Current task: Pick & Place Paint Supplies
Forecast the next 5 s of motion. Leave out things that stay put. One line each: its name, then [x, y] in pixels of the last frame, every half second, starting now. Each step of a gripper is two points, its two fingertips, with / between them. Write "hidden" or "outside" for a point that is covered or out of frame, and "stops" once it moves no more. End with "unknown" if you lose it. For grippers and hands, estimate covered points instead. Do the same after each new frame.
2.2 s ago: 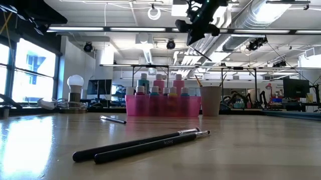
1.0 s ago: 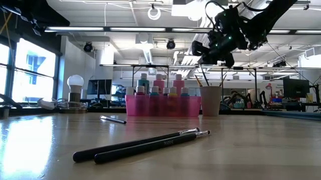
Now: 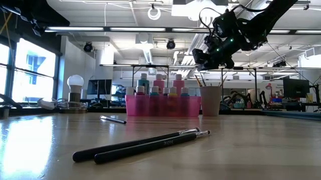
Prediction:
robot's left gripper: [71, 25]/[71, 25] [71, 25]/[71, 25] [71, 25]/[71, 25] [73, 27]/[73, 27] [70, 24]/[70, 24] [67, 23]/[67, 23] [68, 28]/[68, 28] [66, 21]/[66, 21] [66, 68]/[66, 68] [91, 93]/[91, 93] [103, 117]/[103, 117]
robot's right gripper: [199, 70]/[199, 70] [198, 55]/[202, 56] [199, 17]/[203, 22] [194, 15]/[197, 21] [183, 3]/[185, 12] outside outside/[167, 7] [160, 8]/[163, 20] [160, 17]/[163, 27] [160, 16]/[163, 26] [160, 12]/[163, 23]

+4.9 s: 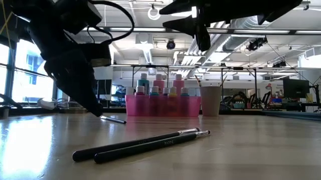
black brush with silver ferrule: [113, 120] [119, 120] [129, 119] [139, 118] stops
robot's left gripper: [99, 115]/[99, 115] [121, 119]/[121, 119] [139, 96]/[139, 96] [107, 60]/[107, 60] [87, 16]/[87, 16] [73, 32]/[73, 32] [77, 27]/[77, 27] stops
robot's right gripper: [160, 12]/[163, 23] [160, 13]/[163, 24] [160, 14]/[163, 25] [163, 28]/[165, 39] [161, 31]/[163, 36] [160, 33]/[160, 33] [149, 39]/[149, 39] [143, 46]/[143, 46] [143, 52]/[143, 52] [141, 47]/[141, 47] [140, 46]/[140, 46]

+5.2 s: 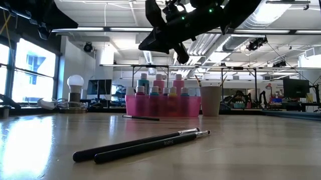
robot's right gripper: [140, 46]/[140, 46] [126, 28]/[126, 28] [121, 58]/[121, 58] [117, 88]/[117, 88] [113, 72]/[113, 72] [121, 99]/[121, 99] [120, 97]/[120, 97] [119, 101]/[124, 103] [120, 108]/[125, 109] [121, 114]/[126, 115] [121, 118]/[126, 118]

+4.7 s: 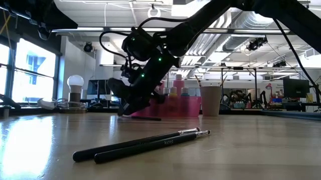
black brush with silver ferrule: [142, 118] [142, 118] [140, 119] [136, 120] [134, 120] [136, 120] [144, 120] [149, 120] stops
robot's right gripper: [121, 116]/[126, 116] [121, 118]/[125, 119] [117, 120]/[117, 120] [109, 117]/[109, 117] [108, 116]/[108, 116] [110, 116]/[110, 116] [120, 117]/[120, 117] [126, 118]/[126, 118] [123, 118]/[127, 118] [121, 117]/[124, 117] [119, 121]/[122, 121]

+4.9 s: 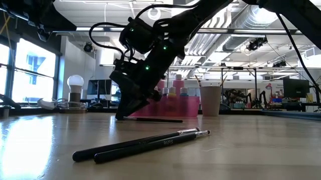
black brush with silver ferrule: [150, 120] [150, 120] [149, 84] [157, 46] hidden hidden [235, 52] [217, 54] [203, 63] [202, 67] [206, 69]
robot's right gripper: [119, 121]/[122, 121] [122, 123]/[122, 124] [122, 78]/[122, 78] [154, 16]/[155, 16] outside outside [232, 37]/[232, 37] [203, 39]/[203, 39] [193, 54]/[193, 54] [194, 56]/[194, 56] [198, 55]/[198, 55]

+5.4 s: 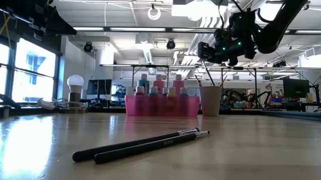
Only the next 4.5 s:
black brush with silver ferrule: [209, 75] [209, 79] [209, 86] [210, 93] [210, 98] stops
robot's right gripper: [201, 59]/[202, 59] [201, 65]/[201, 65] [198, 63]/[198, 63] [200, 35]/[205, 37] [204, 3]/[206, 8] outside outside outside outside outside

